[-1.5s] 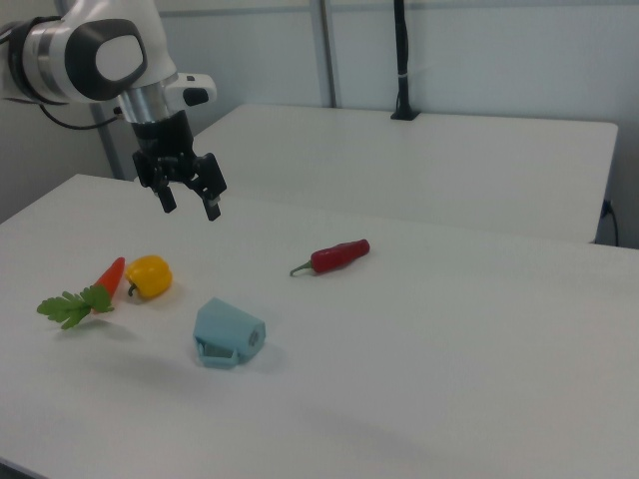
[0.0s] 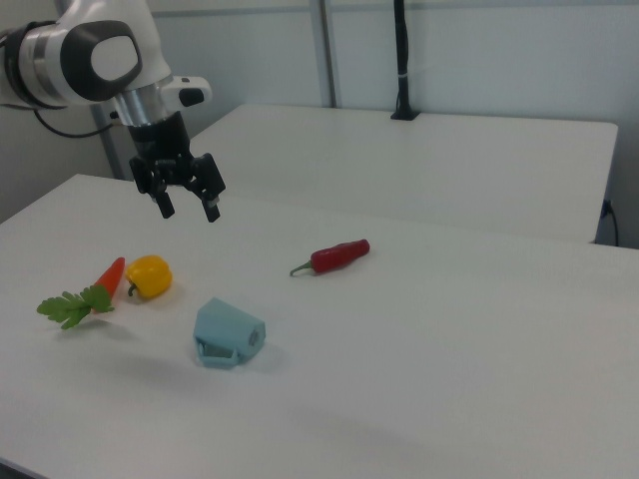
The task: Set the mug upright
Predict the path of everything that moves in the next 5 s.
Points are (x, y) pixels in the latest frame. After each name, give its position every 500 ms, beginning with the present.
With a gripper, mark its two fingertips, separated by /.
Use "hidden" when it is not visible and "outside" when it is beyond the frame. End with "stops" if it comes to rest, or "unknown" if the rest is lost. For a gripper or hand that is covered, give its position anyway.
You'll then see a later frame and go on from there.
light blue mug: (228, 332) (228, 332) (227, 333) (226, 334) (224, 335) (213, 322) (198, 304) (195, 300) (192, 296) stops
robot gripper: (168, 216)/(214, 221) (169, 251)/(208, 243) (174, 282)/(206, 266) (189, 300)/(214, 289) (203, 318)/(223, 312) (204, 310)/(219, 307) (198, 292)/(211, 289) (193, 288)/(212, 288) (188, 284)/(213, 286) (182, 246)/(218, 252) (178, 215)/(223, 223)

